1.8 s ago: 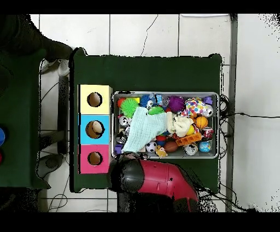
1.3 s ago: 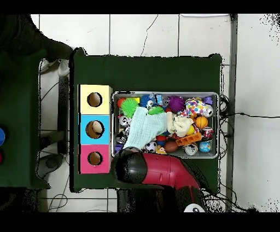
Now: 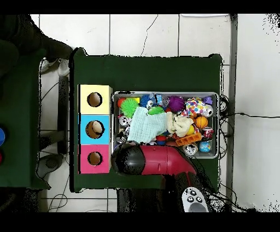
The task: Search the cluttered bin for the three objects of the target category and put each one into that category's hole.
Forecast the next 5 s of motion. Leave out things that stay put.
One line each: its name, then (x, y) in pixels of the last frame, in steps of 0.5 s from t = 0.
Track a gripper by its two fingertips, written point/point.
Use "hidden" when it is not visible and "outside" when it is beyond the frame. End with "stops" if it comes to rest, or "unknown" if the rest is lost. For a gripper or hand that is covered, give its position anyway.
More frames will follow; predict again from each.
gripper: (136, 145)/(136, 145) (136, 145)/(136, 145) (138, 146)/(138, 146) (140, 145)/(140, 145) (140, 143)/(140, 143) (142, 142)/(142, 142) (146, 137)/(146, 137) (153, 130)/(153, 130) (169, 119)/(169, 119) (178, 111)/(178, 111) (175, 110)/(175, 110)

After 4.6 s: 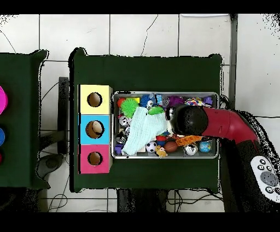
gripper: (178, 110)/(178, 110) (174, 110)/(174, 110) (170, 111)/(170, 111) (164, 111)/(167, 110) (154, 111)/(163, 109) (152, 111)/(161, 110) (153, 107)/(161, 106) (149, 106)/(158, 104) (144, 104)/(152, 102) (149, 102)/(157, 101) (150, 102)/(158, 101)

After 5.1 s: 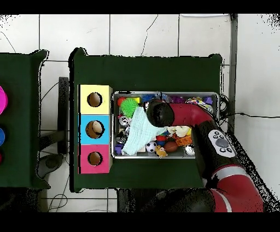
gripper: (150, 102)/(158, 101) (148, 98)/(157, 97) (150, 93)/(159, 92) (153, 95)/(162, 94) (161, 101)/(169, 104) (169, 103)/(175, 109) (161, 103)/(167, 109) (154, 99)/(160, 105) (150, 98)/(156, 105) (149, 97)/(154, 104) (146, 97)/(151, 104)

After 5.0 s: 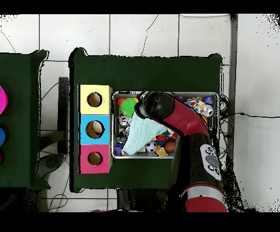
gripper: (146, 97)/(151, 104) (151, 92)/(157, 99) (170, 80)/(176, 88) (171, 81)/(176, 89) (161, 85)/(167, 92) (160, 88)/(165, 95) (162, 89)/(167, 96) stops

